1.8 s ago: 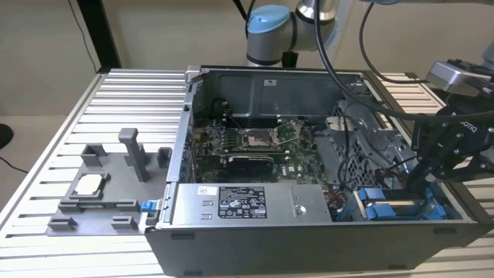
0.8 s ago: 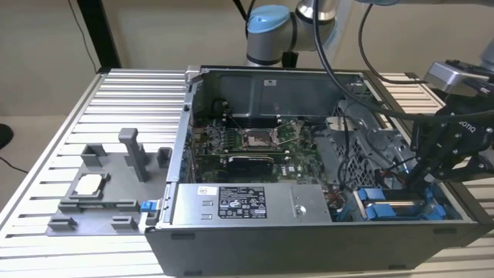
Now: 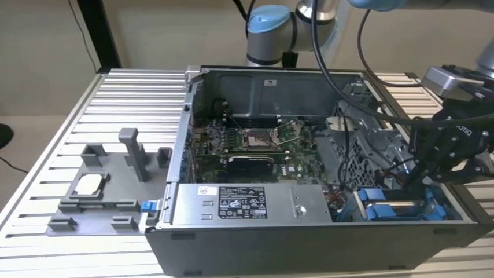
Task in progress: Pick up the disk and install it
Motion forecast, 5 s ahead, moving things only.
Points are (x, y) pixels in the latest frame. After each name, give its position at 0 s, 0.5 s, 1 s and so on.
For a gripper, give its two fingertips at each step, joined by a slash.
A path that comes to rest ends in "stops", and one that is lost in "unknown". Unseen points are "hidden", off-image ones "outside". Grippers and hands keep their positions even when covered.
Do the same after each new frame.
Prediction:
black two-finger gripper: (401, 192)/(405, 195) (404, 189)/(408, 193) (407, 187)/(411, 190) (410, 184)/(414, 187) (413, 181)/(417, 185) (418, 170)/(426, 179) (420, 168)/(428, 176) (418, 167)/(425, 173) (414, 163)/(421, 168) (417, 163)/(423, 168) (421, 163)/(427, 169)

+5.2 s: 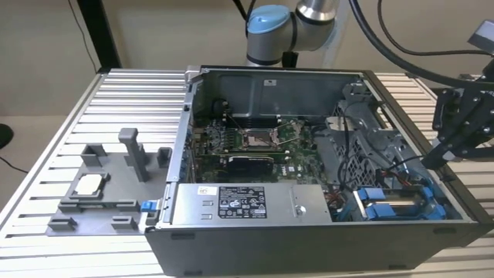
black two-finger gripper: (422, 164)/(429, 170) (428, 167)/(435, 174) (433, 170)/(441, 177) (438, 175)/(446, 181) (443, 179)/(450, 185) (444, 180)/(452, 186) (444, 180)/(452, 186) (443, 179)/(451, 185) (443, 178)/(451, 185) (446, 175)/(456, 186) (450, 172)/(461, 186)

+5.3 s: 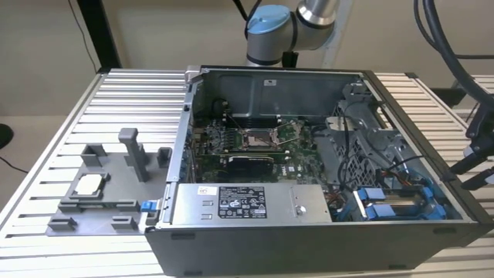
black two-finger gripper: (452, 171)/(464, 187) (448, 167)/(460, 185) (445, 164)/(457, 184) (443, 162)/(455, 183) (443, 164)/(455, 185) (443, 164)/(454, 185) (443, 164)/(453, 183) (444, 165)/(452, 181) stops

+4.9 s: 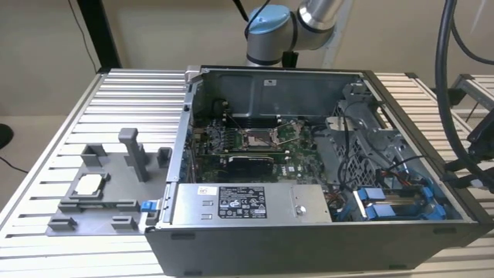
black data cable: (413, 158) (413, 158) (413, 158) (413, 158) (412, 157) (414, 156) (409, 154) (404, 154) (401, 157) (398, 158) (396, 160)
black two-finger gripper: (445, 168)/(453, 184) (445, 168)/(452, 184) (444, 169)/(451, 183) (444, 170)/(449, 182) (443, 172)/(446, 178) (444, 170)/(447, 174) (436, 169)/(439, 174) (427, 170)/(430, 175) (421, 176)/(425, 181) (418, 179)/(421, 184) (414, 181)/(417, 186)

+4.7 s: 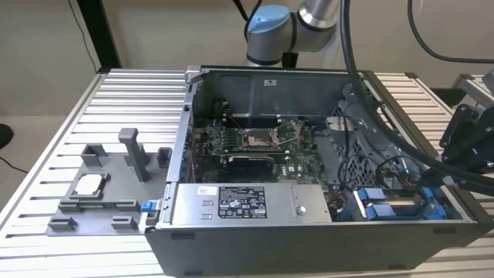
black data cable: (398, 159) (396, 161) (394, 162) (393, 162) (392, 161) (392, 160) (391, 159) (390, 160) (388, 161) stops
black two-finger gripper: (416, 181)/(419, 185) (412, 181)/(415, 186) (409, 181)/(412, 186) (405, 181)/(408, 186) (402, 180)/(406, 185) (400, 179)/(403, 184) (398, 178)/(401, 183) (396, 179)/(399, 184) (394, 181)/(397, 186) (394, 183)/(397, 187) (393, 185)/(396, 190)

